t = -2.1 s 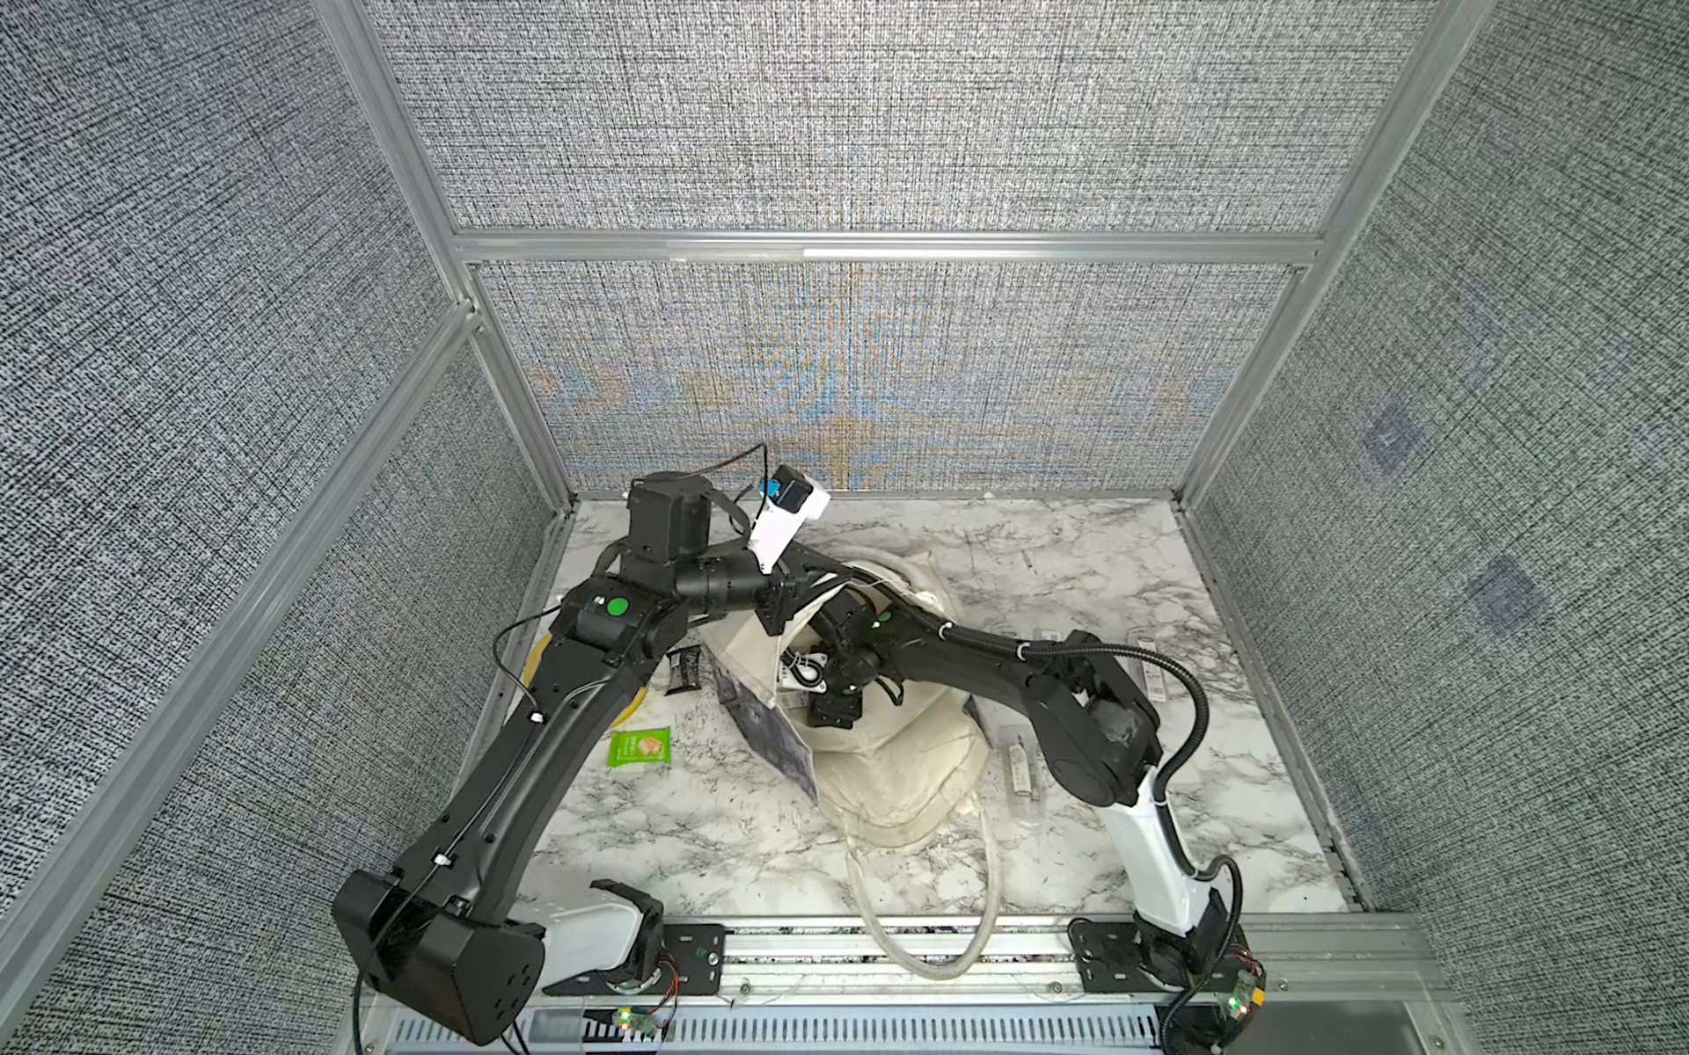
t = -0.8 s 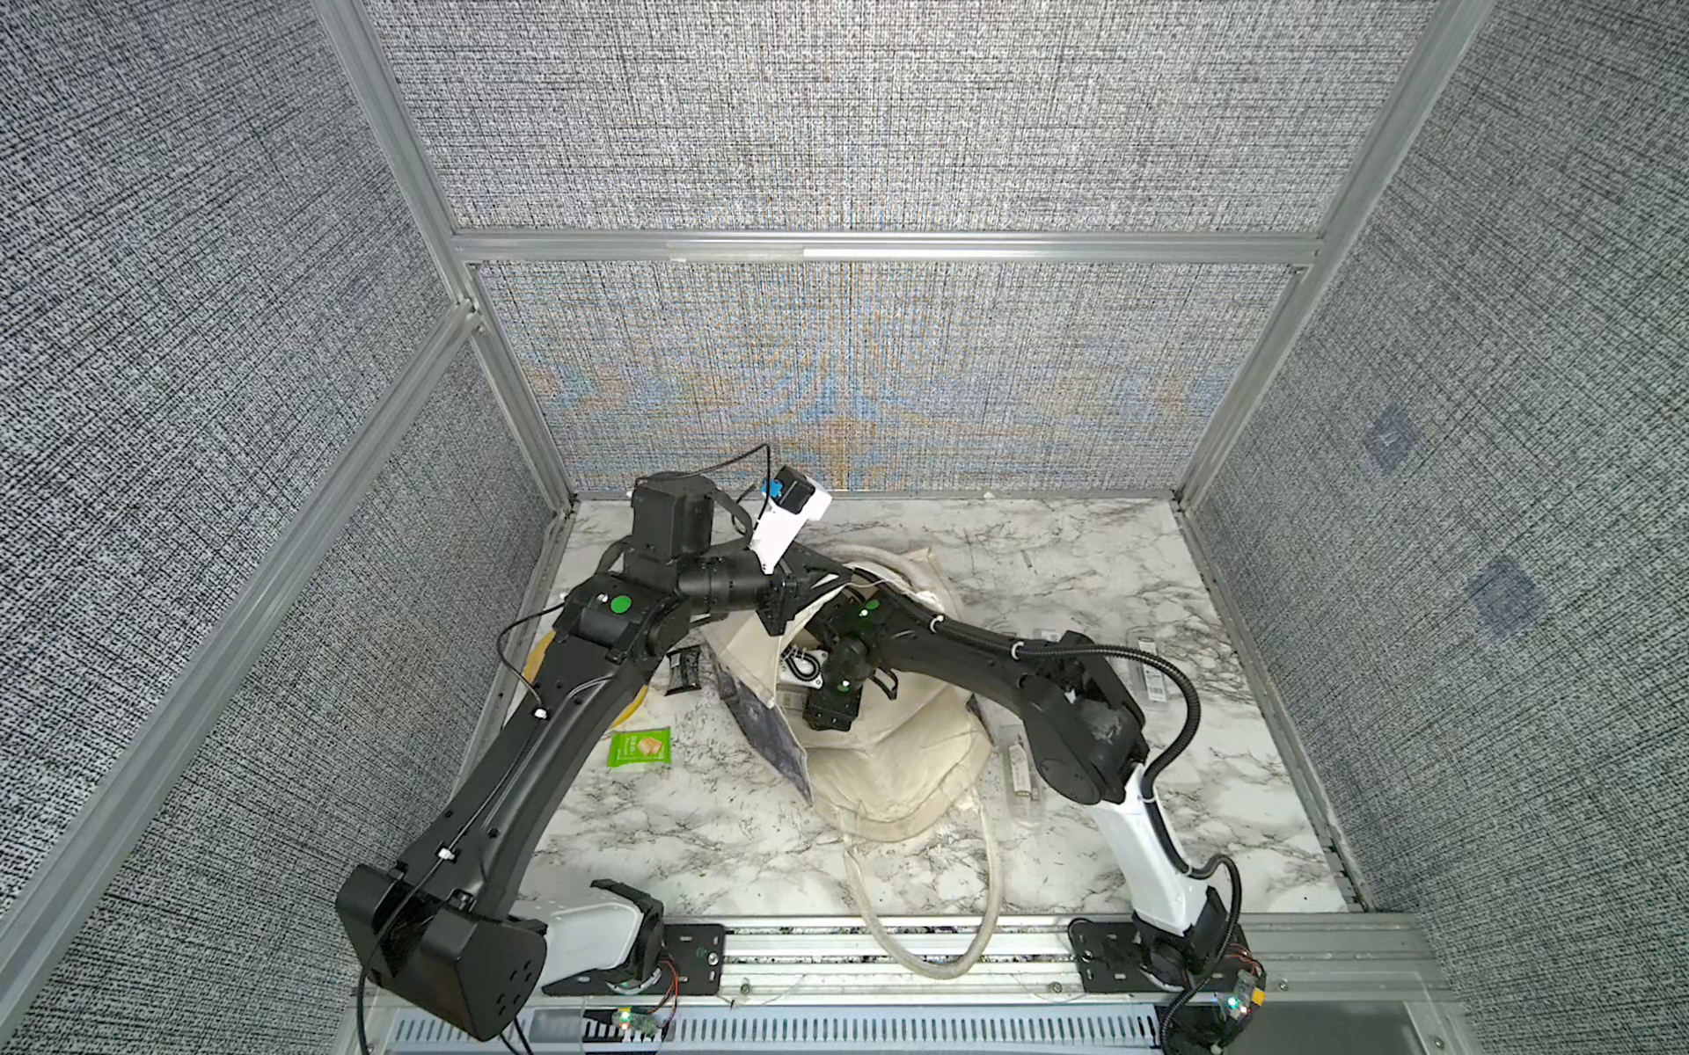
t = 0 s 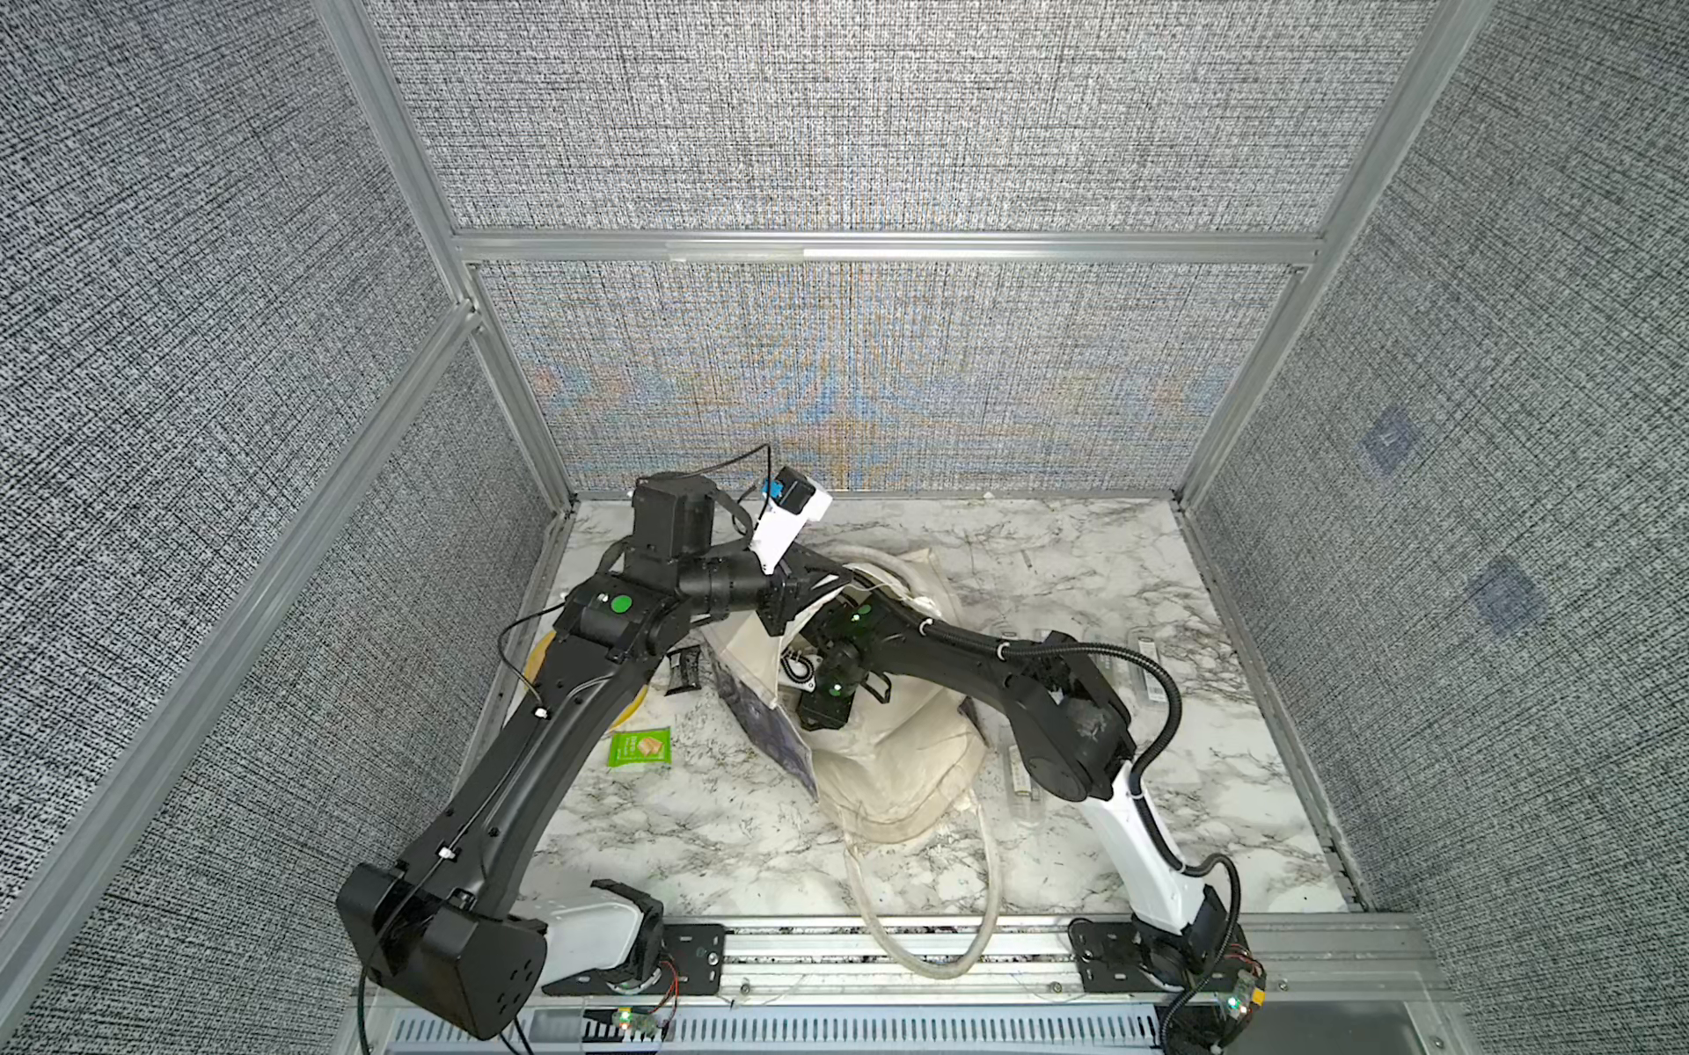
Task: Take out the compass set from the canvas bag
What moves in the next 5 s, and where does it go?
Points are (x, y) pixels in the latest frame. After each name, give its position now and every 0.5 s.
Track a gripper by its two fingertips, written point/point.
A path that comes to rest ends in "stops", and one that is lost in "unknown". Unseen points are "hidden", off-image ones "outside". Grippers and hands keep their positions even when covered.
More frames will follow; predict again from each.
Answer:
clear compass case with long label: hidden hidden hidden (855, 696) (874, 711) (1002, 699) (1082, 745) (1073, 774) stops
robot's right gripper: (807, 726)/(815, 701) (826, 711)/(836, 685) (867, 747)/(879, 719) (880, 735)/(896, 711) (879, 754)/(893, 724) (1032, 709)/(1059, 687) (1067, 770)/(1099, 770) (1047, 793)/(1077, 798) (1050, 771)/(1083, 776) (1049, 765)/(1089, 770) (1049, 686)/(1077, 682)

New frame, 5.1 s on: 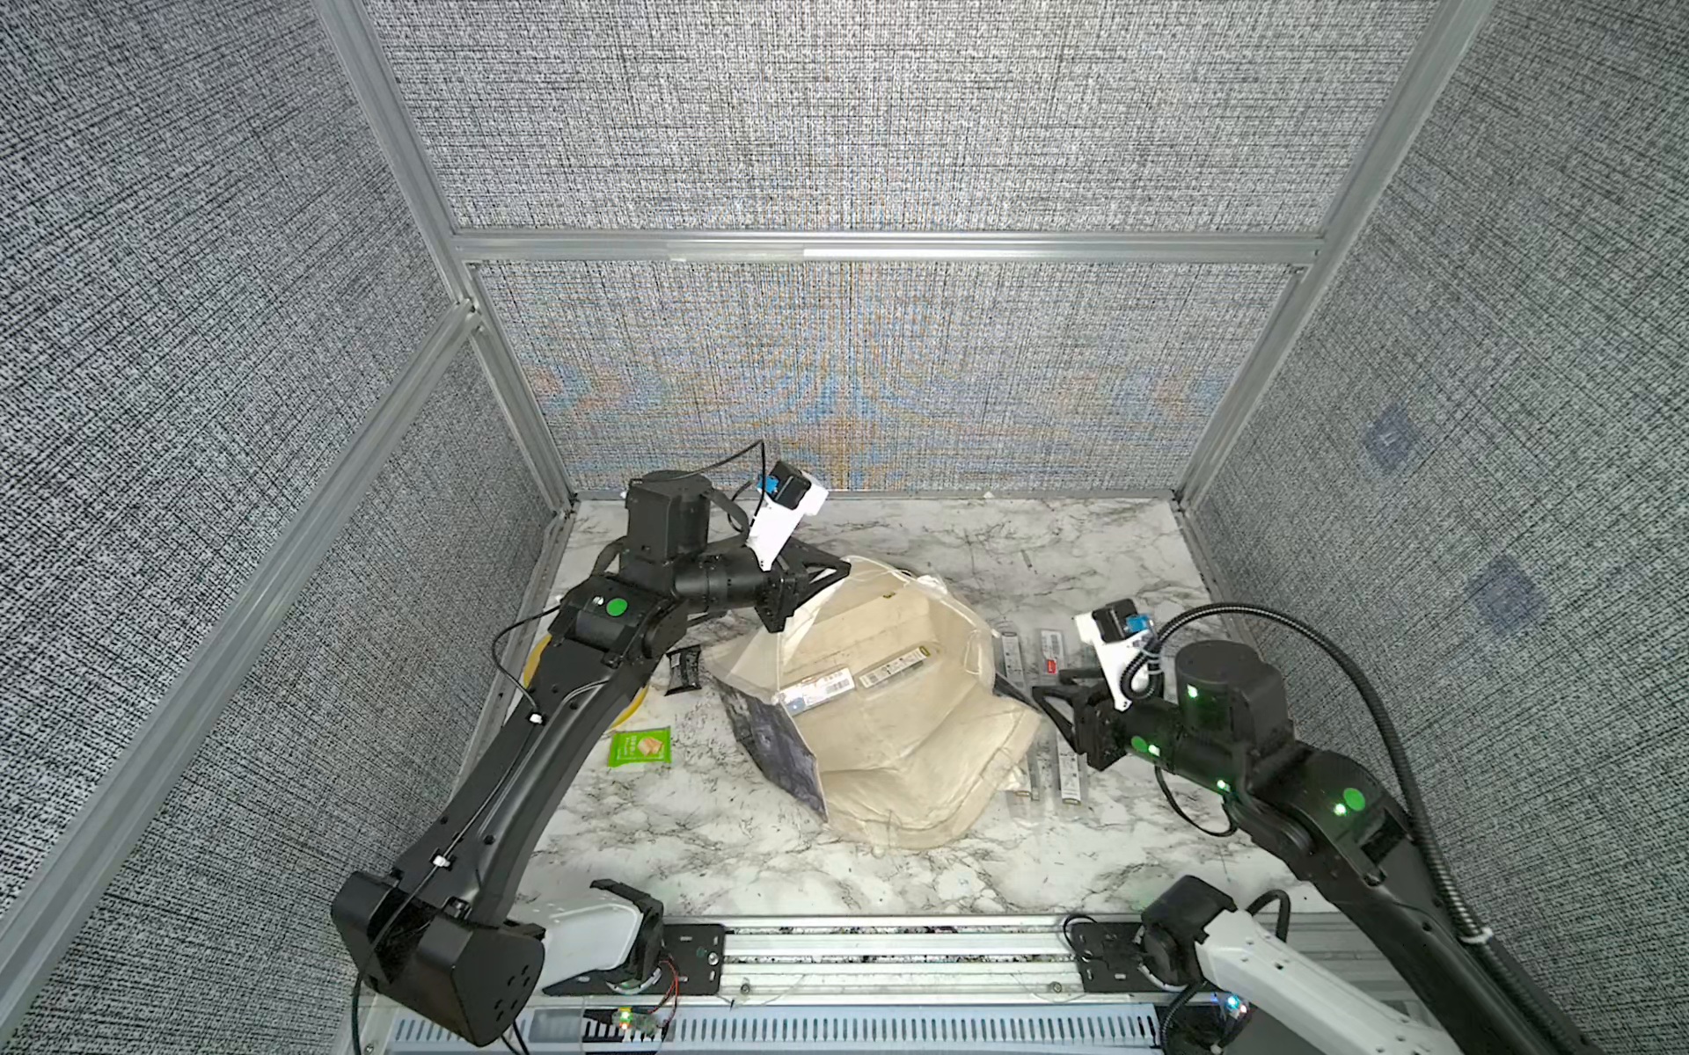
robot's right gripper: (1030, 692)/(1055, 678) (869, 729)/(874, 697) (894, 727)/(883, 684) (871, 693)/(860, 659) (868, 667)/(863, 640) (877, 688)/(872, 652) (862, 664)/(866, 635) (857, 692)/(866, 670) (869, 716)/(880, 679) (872, 699)/(888, 654) (874, 717)/(893, 690)

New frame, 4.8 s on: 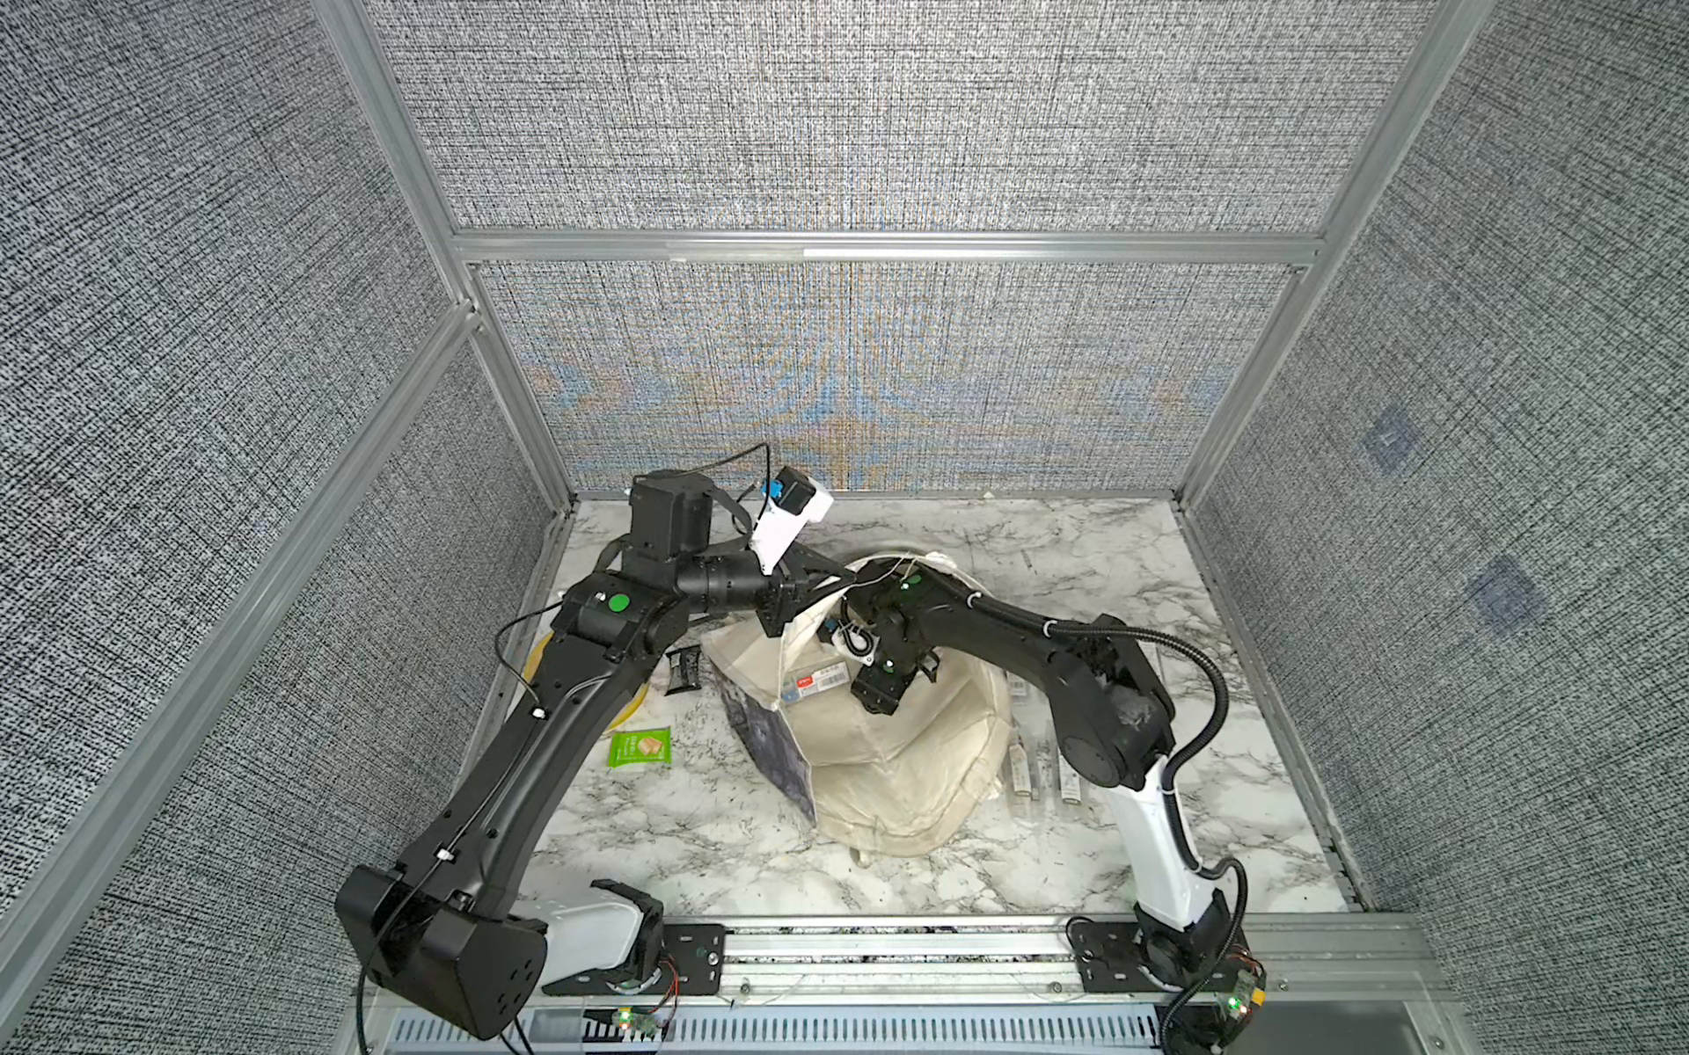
clear compass case with white label: hidden hidden hidden (889, 707) (953, 704) hidden (1110, 775) (1109, 772) (1112, 769) (1114, 768) hidden
robot's right gripper: (872, 709)/(893, 674) (873, 698)/(881, 686) (875, 695)/(881, 686) (870, 713)/(876, 704) (961, 727)/(968, 717) (1106, 726)/(1119, 729) (1100, 773)/(1111, 778) (1103, 760)/(1126, 773) (1108, 743)/(1139, 762) (1098, 673)/(1131, 686) (945, 727)/(957, 692)

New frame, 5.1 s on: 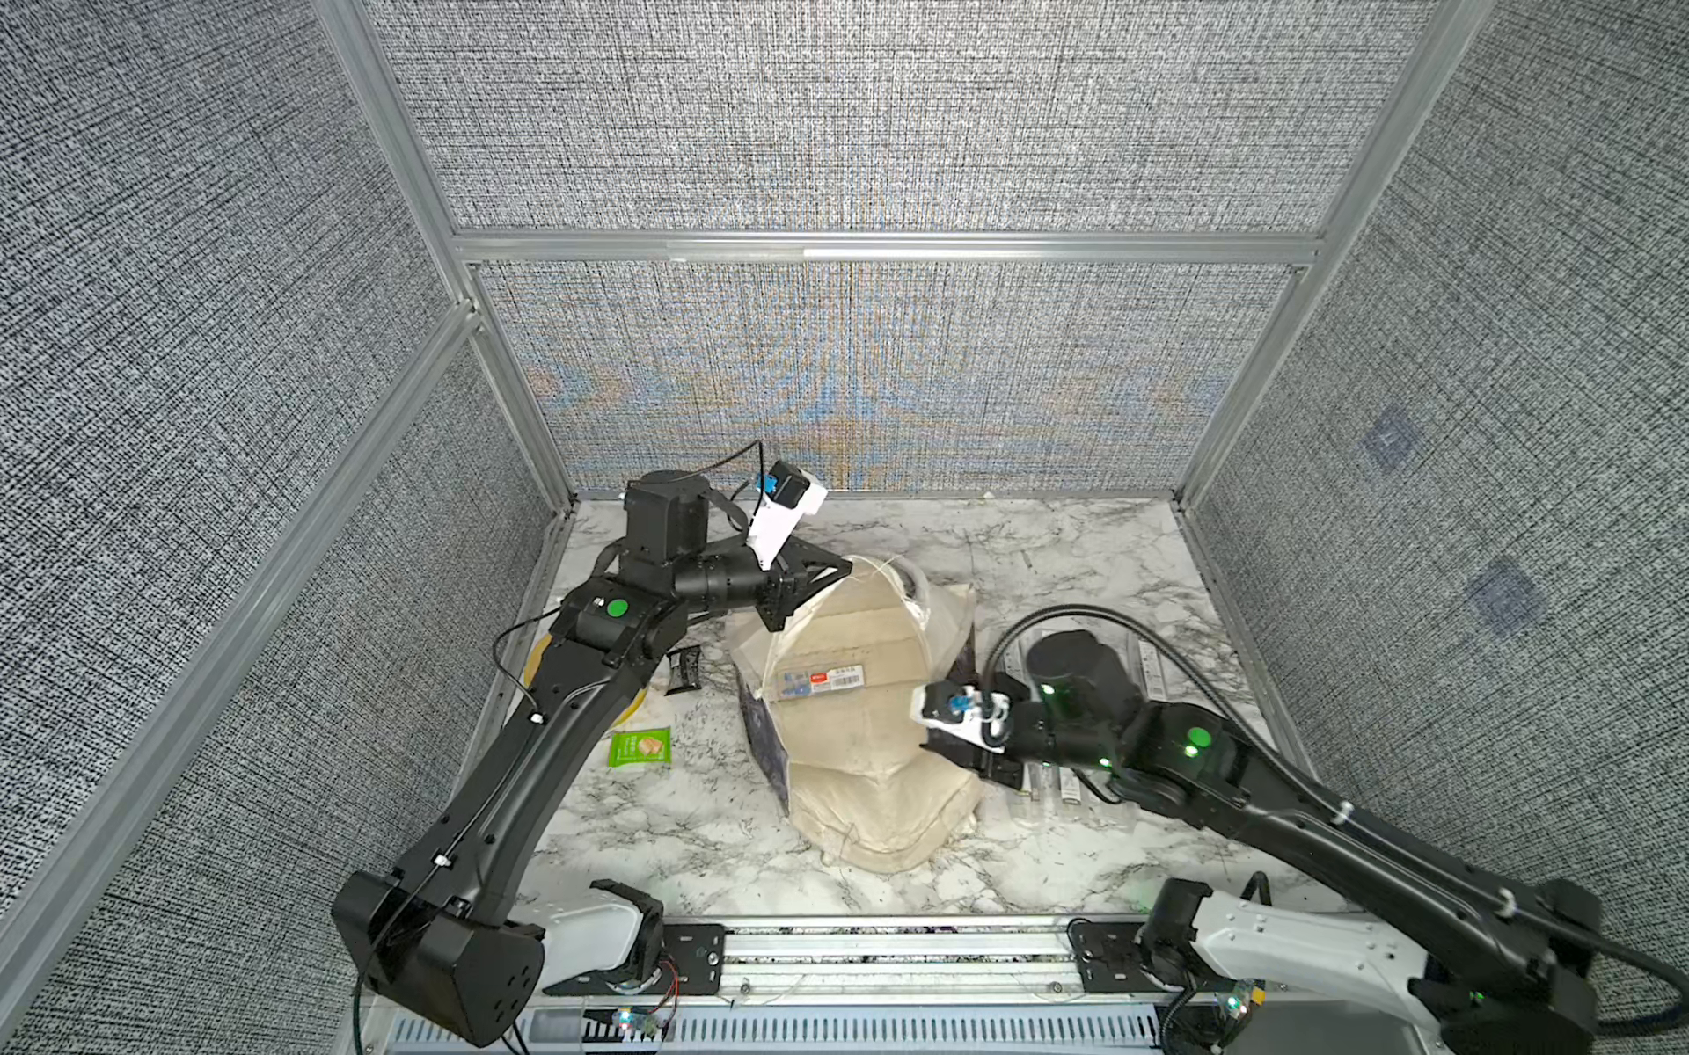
clear compass case with red label: (821, 680) (821, 659) (821, 673) hidden hidden hidden hidden hidden hidden (889, 725) (900, 714)
robot's right gripper: (922, 743)/(928, 705) (883, 740)/(882, 700) (845, 748)/(841, 719) (810, 703)/(809, 662) (793, 680)/(795, 643) (812, 661)/(820, 637) (823, 679)/(837, 652) (820, 675)/(833, 655) (840, 682)/(855, 661) (867, 731)/(881, 707) (860, 740)/(873, 711)

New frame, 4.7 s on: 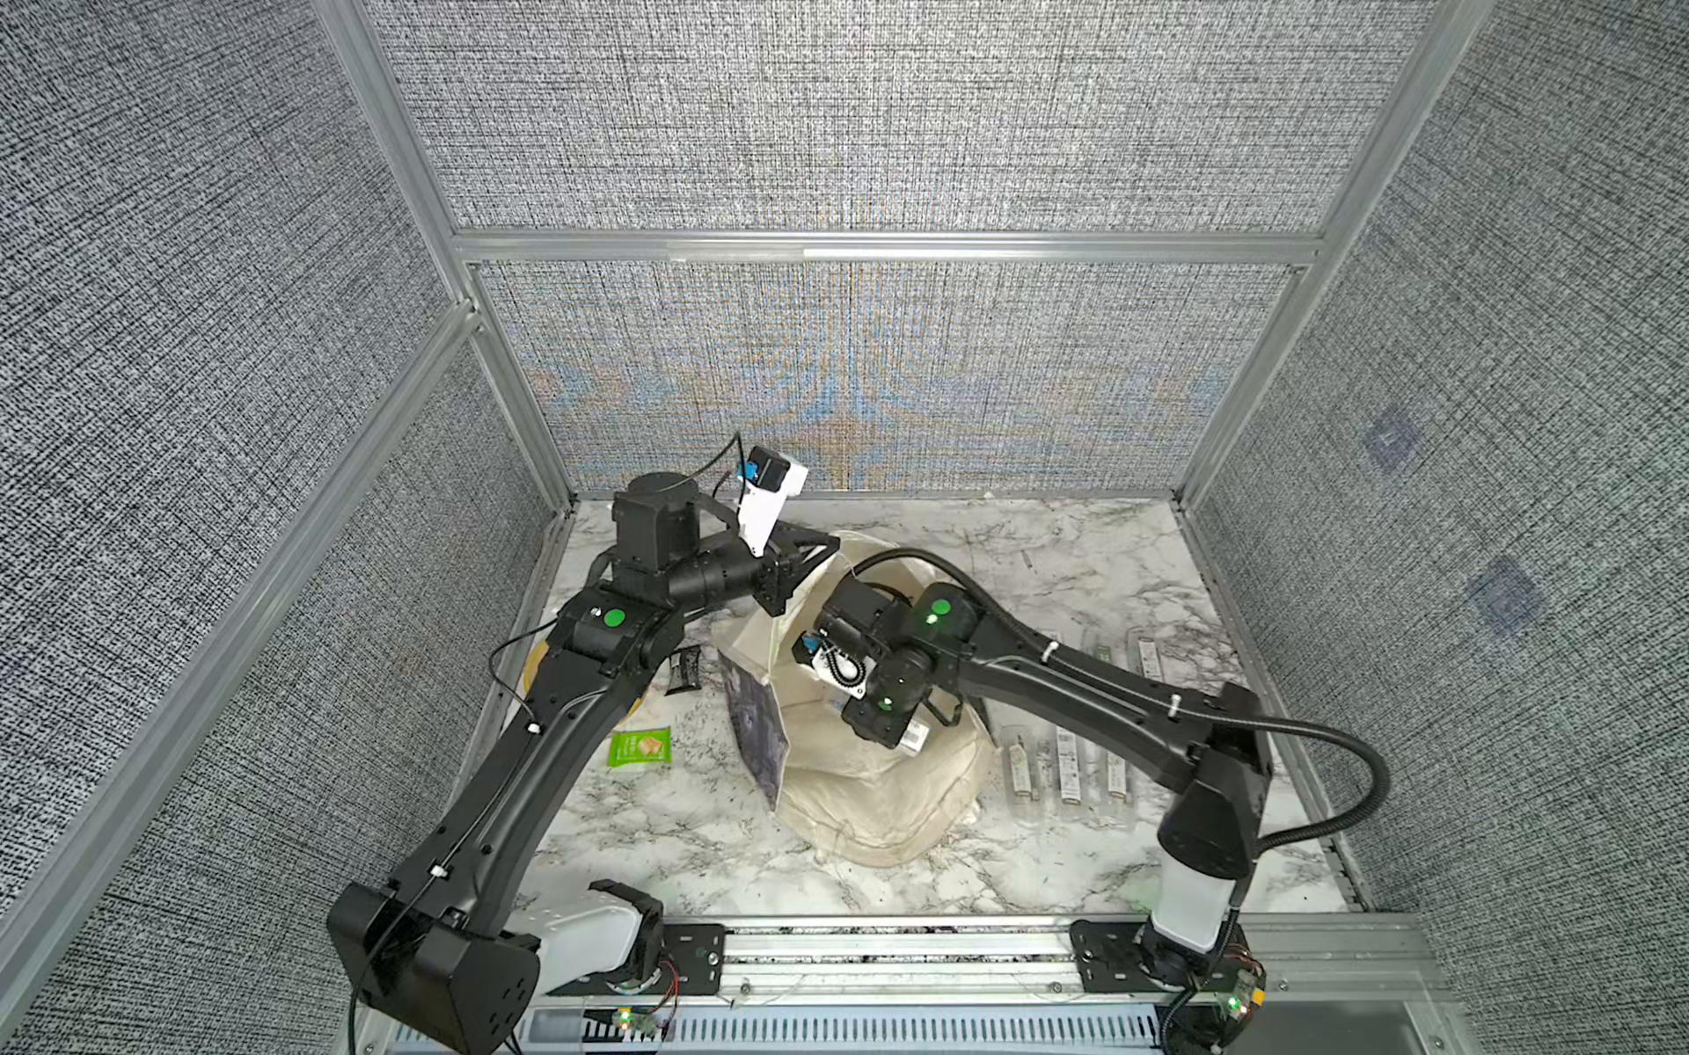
clear compass case with red label: (889, 725) (908, 707) (1116, 749) (1158, 775) (1172, 783) (1177, 786) (1177, 786) (1177, 786) (1169, 775) stops
robot's right gripper: (864, 730)/(878, 705) (907, 738)/(923, 706) (1090, 729)/(1119, 736) (1149, 751)/(1170, 775) (1180, 764)/(1200, 789) (1169, 751)/(1205, 792) (1181, 734)/(1217, 775) (1186, 739)/(1216, 774) (1177, 736)/(1202, 756) (1160, 727)/(1189, 742) (1164, 710)/(1211, 731)

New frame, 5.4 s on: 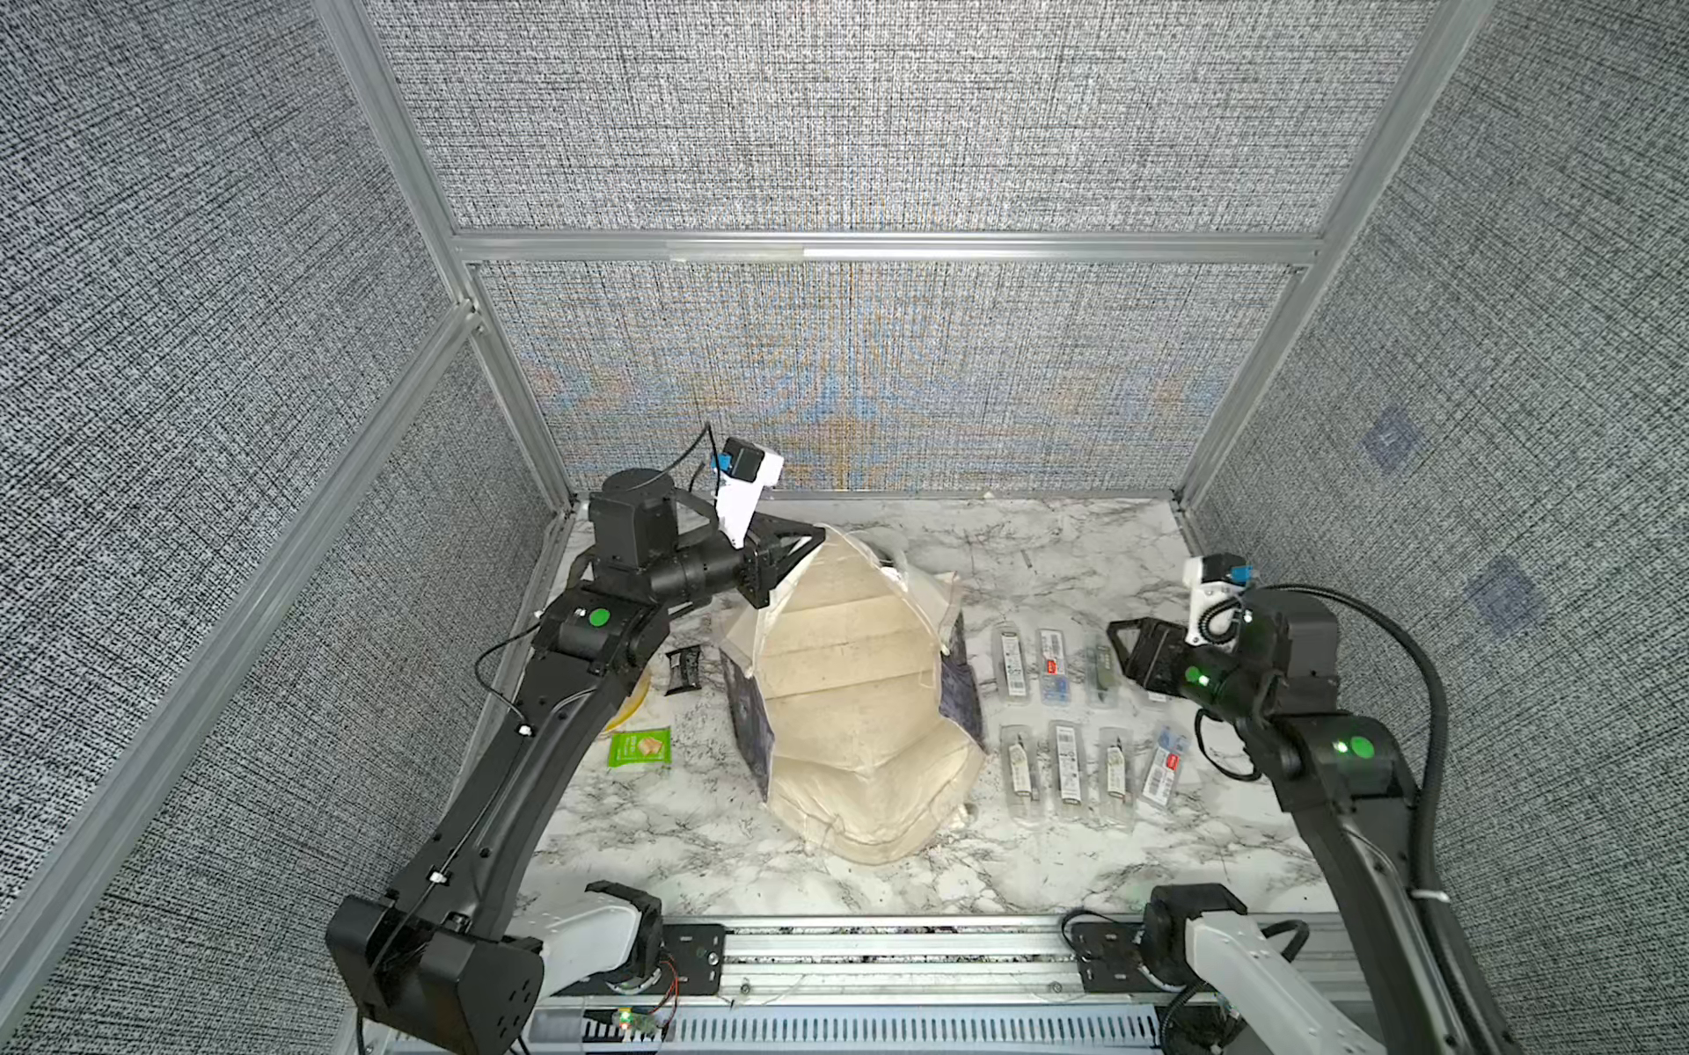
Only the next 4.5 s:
cream canvas bag: (852, 696) (849, 693) (844, 689) (850, 678) (852, 652) (836, 627) (838, 625) (848, 621) (858, 610) (859, 588)
robot's left gripper: (821, 532)/(822, 533) (819, 525)/(820, 525) (813, 538)/(814, 538) (808, 538)/(809, 539) (709, 563)/(773, 585) (680, 676)/(731, 673) (714, 679)/(761, 663) (739, 653)/(742, 652) (731, 614)/(732, 613) (734, 557)/(736, 557)
robot's right gripper: (1108, 627)/(1145, 636) (930, 723)/(970, 675) (957, 676)/(971, 664) (959, 638)/(960, 637) (951, 557)/(952, 557) (934, 554)/(935, 555) (930, 563)/(931, 563) (937, 568)/(939, 568) (983, 568)/(985, 568) (981, 549)/(983, 549)

